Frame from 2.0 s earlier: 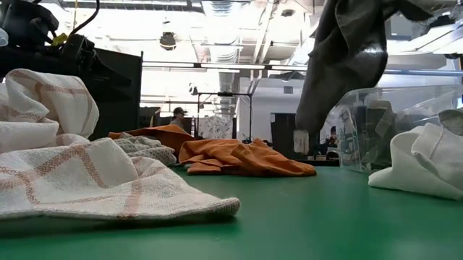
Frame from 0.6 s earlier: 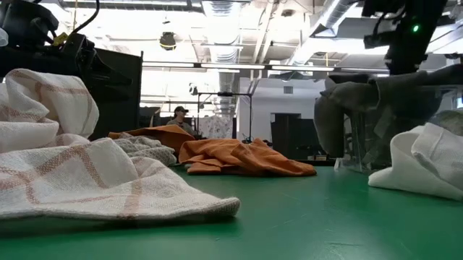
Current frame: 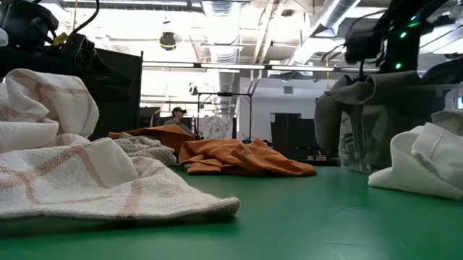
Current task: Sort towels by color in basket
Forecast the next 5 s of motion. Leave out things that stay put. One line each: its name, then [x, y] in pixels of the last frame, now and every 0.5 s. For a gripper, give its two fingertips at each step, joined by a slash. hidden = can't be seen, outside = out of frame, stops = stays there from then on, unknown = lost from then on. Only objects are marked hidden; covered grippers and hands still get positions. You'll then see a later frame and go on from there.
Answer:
dark gray towel: [391, 112] [394, 114] [396, 114] [396, 113] [399, 113] [400, 110] [396, 101] [396, 92] [389, 66] [409, 83] [425, 104]
robot's right gripper: [392, 134]/[392, 134] [408, 158]/[409, 157] [384, 99]/[389, 102] [327, 55]/[330, 63] [329, 102]/[326, 102] [340, 114]/[337, 112] [340, 72]/[340, 72] [353, 53]/[353, 53] [359, 5]/[359, 5] [391, 31]/[391, 31] [401, 96]/[401, 96]

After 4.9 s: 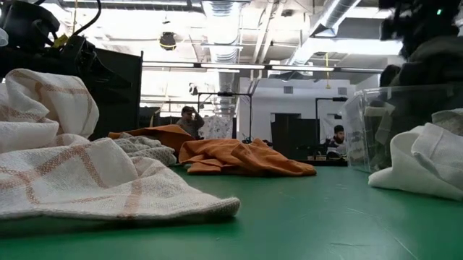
dark gray towel: [425, 101] [423, 116] [425, 121] [423, 117] [421, 113] stops
robot's left gripper: [130, 100]/[131, 87] [130, 100]/[131, 87] [130, 100]/[131, 87] [130, 100]/[131, 88] [130, 100]/[131, 87] [130, 100]/[131, 87] [130, 100]/[131, 87] [133, 89]/[128, 74] [149, 37]/[140, 20] [202, 54]/[197, 41] [239, 91]/[236, 83]
robot's right gripper: [404, 86]/[404, 86] [405, 138]/[405, 138] [419, 165]/[419, 165] [398, 141]/[399, 143] [379, 98]/[381, 103] [374, 42]/[374, 57] outside/[406, 27] [413, 5]/[386, 38] [394, 49]/[368, 75] [429, 34]/[390, 66] outside/[416, 57]

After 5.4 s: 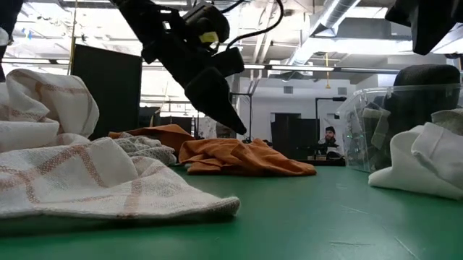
orange towel: [243, 158] [243, 158] [243, 158] [245, 158] [247, 157] [285, 97] [369, 67] [390, 80] [385, 114] [382, 124] [379, 127]
robot's left gripper: [246, 130]/[246, 130] [224, 106]/[223, 106] [176, 52]/[165, 39] [144, 51]/[118, 29] [128, 42]/[94, 15] [129, 45]/[97, 22] [137, 39]/[104, 16] [139, 37]/[107, 13] [139, 37]/[107, 13] [138, 37]/[107, 12] [120, 47]/[84, 23]
robot's right gripper: outside/[423, 53] [331, 63]/[323, 71] [251, 119]/[253, 118] [240, 172]/[240, 168] [252, 179]/[252, 178] [280, 95]/[280, 94] [357, 54]/[357, 54] [387, 78]/[389, 77] [391, 123]/[393, 123] [398, 145]/[400, 144] [374, 129]/[384, 127]

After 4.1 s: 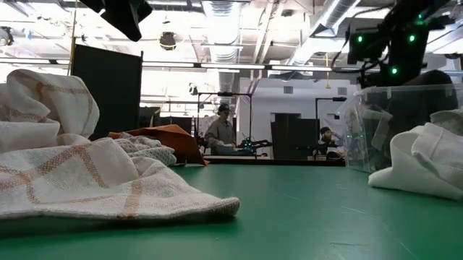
orange towel: [383, 121] [381, 125] [379, 128] stops
white plaid towel: [81, 159] [81, 159] [81, 159] [83, 161] [88, 168] [111, 173] [142, 158] [155, 80] [50, 24] hidden hidden
robot's left gripper: [139, 37]/[107, 13] [138, 38]/[107, 13] [115, 48]/[77, 22] [97, 94]/[36, 68] [71, 172]/outside [111, 185]/[68, 190] [136, 173]/[132, 174] [167, 57]/[165, 58] outside outside outside
robot's right gripper: [391, 132]/[393, 131] [396, 144]/[399, 143] [368, 123]/[380, 122] [343, 91]/[355, 93] [331, 67]/[341, 72] [328, 66]/[338, 70] [325, 64]/[336, 69] [319, 57]/[329, 61] [317, 54]/[327, 58] [317, 54]/[327, 58] [317, 64]/[327, 67]

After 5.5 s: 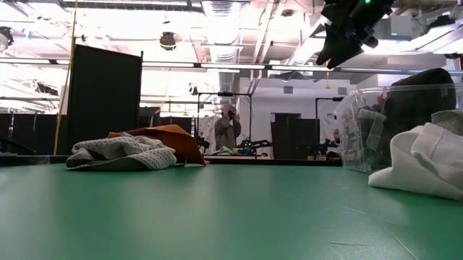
light gray waffle towel: [122, 153] [122, 153] [122, 153] [122, 153] [122, 153] [122, 153] [122, 153] [122, 155] [128, 145] [140, 128] [160, 64]
clear plastic bin: [3, 38] [7, 52] [11, 64] stops
robot's left gripper: outside outside outside outside [86, 2]/outside [123, 62]/[111, 55] [141, 102]/[136, 97] [135, 149]/[131, 149] [132, 172]/[127, 175] [151, 149]/[150, 149] [150, 21]/[148, 19]
robot's right gripper: [316, 63]/[326, 67] [315, 61]/[325, 65] [315, 58]/[324, 63] [313, 57]/[323, 62] [313, 56]/[322, 61] [308, 55]/[316, 60] [299, 72]/[306, 74] [295, 67]/[302, 70] stops

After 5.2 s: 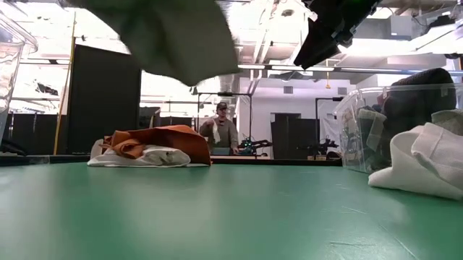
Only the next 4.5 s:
light gray waffle towel: [168, 32] [67, 16] hidden hidden [6, 32] [19, 35] [18, 49] [21, 63] [15, 46] [14, 45]

